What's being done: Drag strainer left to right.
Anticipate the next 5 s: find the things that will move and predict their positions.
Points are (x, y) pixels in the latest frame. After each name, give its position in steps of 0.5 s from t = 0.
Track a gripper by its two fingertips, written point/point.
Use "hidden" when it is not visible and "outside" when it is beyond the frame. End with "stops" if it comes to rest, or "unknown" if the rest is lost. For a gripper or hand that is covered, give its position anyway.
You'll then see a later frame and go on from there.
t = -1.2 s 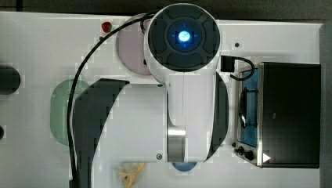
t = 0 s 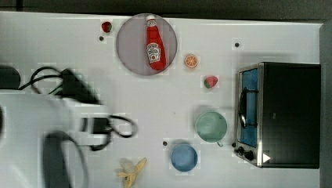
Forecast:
green oval strainer: hidden (75, 112) (75, 113) (76, 113) (76, 113) (88, 108) (104, 102) (122, 104) (142, 107) (168, 109) (182, 113)
gripper: (103, 132)/(80, 106) (72, 147)/(61, 123) (71, 124)/(67, 101) (93, 127)/(93, 107) (95, 124)/(94, 103) (105, 117)/(105, 96) (121, 111)/(123, 91) (140, 115)/(142, 95) (155, 117)/(156, 96) (185, 121)/(187, 100) (193, 124)/(195, 104)

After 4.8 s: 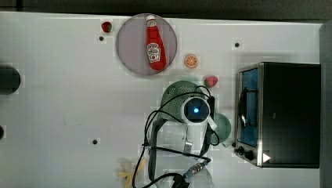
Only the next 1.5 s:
gripper: (191, 126)/(193, 105) (186, 124)/(184, 103) (182, 125)/(169, 101) (212, 140)/(190, 107)

